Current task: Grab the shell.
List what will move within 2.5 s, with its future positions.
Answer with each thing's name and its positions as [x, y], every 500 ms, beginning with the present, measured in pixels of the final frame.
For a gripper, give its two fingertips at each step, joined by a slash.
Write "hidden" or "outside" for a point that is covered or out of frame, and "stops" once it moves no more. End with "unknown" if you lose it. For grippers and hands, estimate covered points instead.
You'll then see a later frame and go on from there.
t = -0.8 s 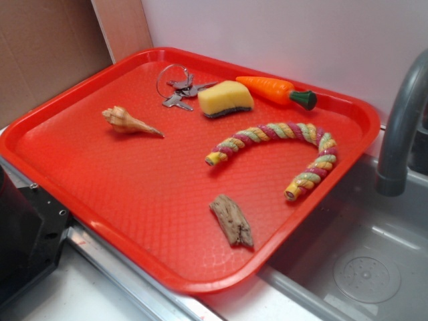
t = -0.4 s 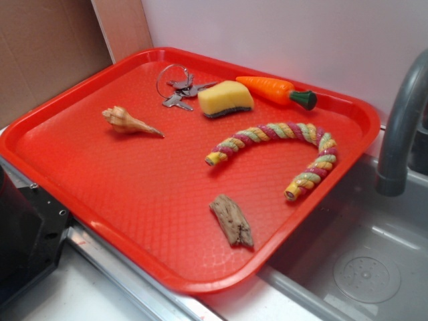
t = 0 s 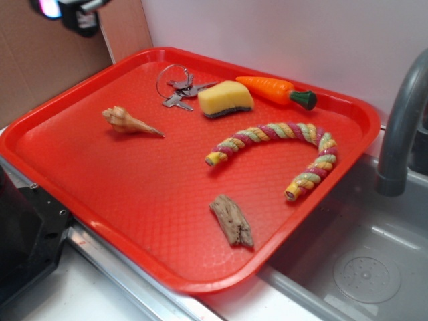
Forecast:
robot's right gripper: [61, 15]/[89, 28] [96, 30]/[108, 58] [102, 36]/[110, 66] [135, 77]/[124, 107] [149, 101]/[135, 134] [136, 117]/[127, 137]

